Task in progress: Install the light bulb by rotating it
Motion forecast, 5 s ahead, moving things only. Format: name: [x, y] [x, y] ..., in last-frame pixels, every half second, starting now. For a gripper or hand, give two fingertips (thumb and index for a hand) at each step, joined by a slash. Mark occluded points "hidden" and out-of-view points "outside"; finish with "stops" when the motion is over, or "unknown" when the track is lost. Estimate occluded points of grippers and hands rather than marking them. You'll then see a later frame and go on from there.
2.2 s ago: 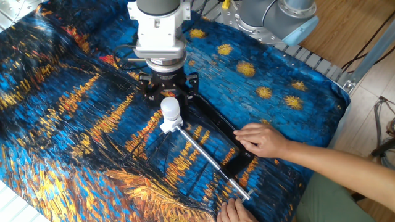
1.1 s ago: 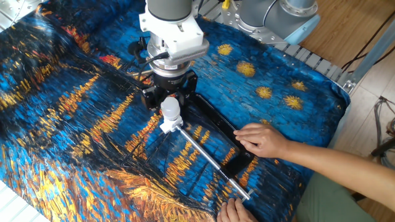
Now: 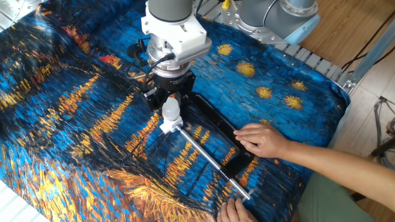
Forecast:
gripper: [178, 103]/[160, 112] [177, 105]/[161, 112] [176, 105]/[161, 111] [176, 106]/[163, 109] [177, 107]/[165, 107] [179, 108]/[168, 107] [179, 109]/[167, 105] [185, 107]/[163, 101] [186, 102]/[162, 98] [187, 100]/[161, 102] [183, 104]/[160, 111]

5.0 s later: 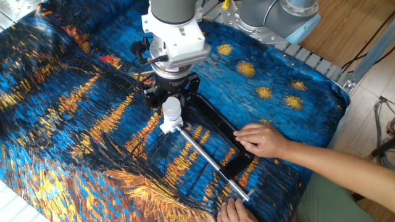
gripper: [183, 104]/[160, 111] [180, 105]/[160, 113] [179, 105]/[162, 112] [179, 105]/[165, 110] [180, 106]/[167, 108] [177, 107]/[166, 107] [178, 111]/[167, 108] [185, 108]/[166, 102] [189, 105]/[166, 99] [187, 100]/[162, 96] [188, 99]/[164, 101]

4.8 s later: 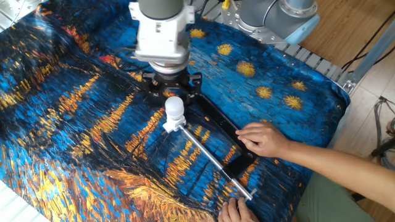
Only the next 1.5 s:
human hand on the right: [241, 139]/[238, 137] [241, 139]/[238, 137] [241, 139]/[238, 137] [240, 139]/[231, 133]
gripper: [188, 99]/[164, 98] [186, 98]/[162, 101] [180, 87]/[161, 88] [164, 80]/[163, 80]

